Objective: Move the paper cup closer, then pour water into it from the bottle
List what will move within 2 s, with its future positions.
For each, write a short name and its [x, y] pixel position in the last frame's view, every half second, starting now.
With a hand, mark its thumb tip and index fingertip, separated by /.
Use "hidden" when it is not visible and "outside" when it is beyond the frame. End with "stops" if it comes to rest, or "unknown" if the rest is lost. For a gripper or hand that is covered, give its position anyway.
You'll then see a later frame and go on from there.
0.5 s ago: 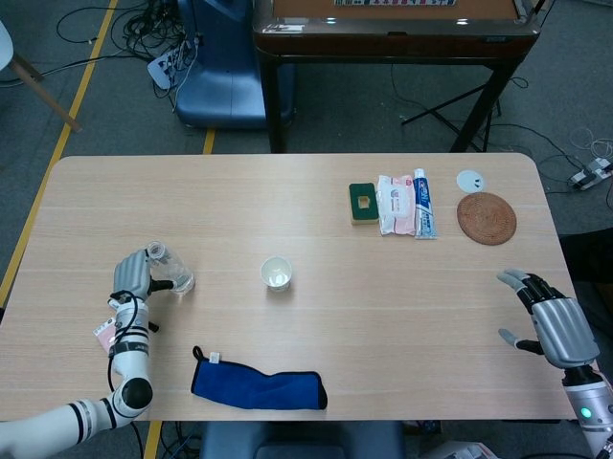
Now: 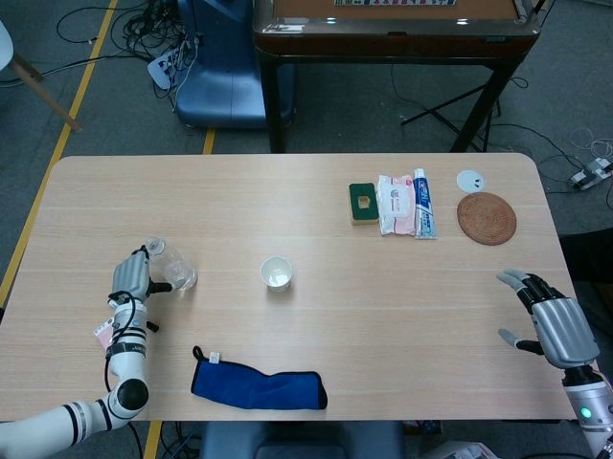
left robot hand: [185, 281]/[163, 244] [178, 282]/[155, 238] [158, 291]/[137, 241] [133, 316]/[120, 265] [121, 351]/[113, 300]

